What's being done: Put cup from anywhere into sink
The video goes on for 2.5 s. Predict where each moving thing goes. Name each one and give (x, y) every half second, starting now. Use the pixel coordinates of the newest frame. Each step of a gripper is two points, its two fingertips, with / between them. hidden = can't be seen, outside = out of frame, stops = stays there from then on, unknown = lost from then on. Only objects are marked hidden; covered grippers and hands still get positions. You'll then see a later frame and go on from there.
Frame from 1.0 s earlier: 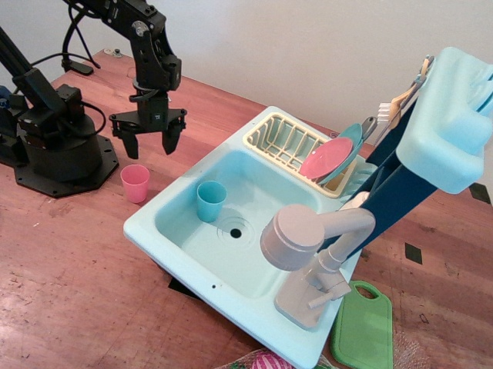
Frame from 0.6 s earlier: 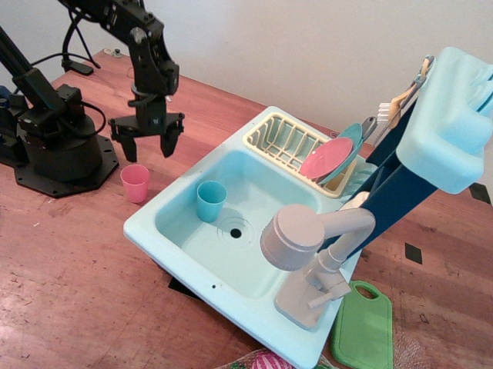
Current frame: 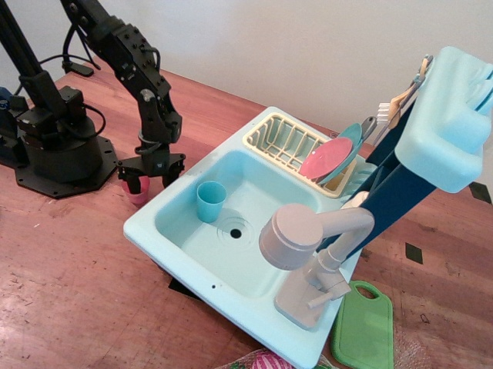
pink plastic cup: (136, 187) (138, 189) (146, 187) (168, 159) (222, 152) (246, 228)
teal plastic cup: (211, 201) (211, 201) (211, 201) (211, 201) (211, 201) (212, 215)
black robot gripper: (136, 193)/(168, 189) (142, 193)/(162, 193) (156, 188)/(164, 190) (178, 161)/(186, 163) (233, 156)/(241, 159) (257, 234)/(265, 238)

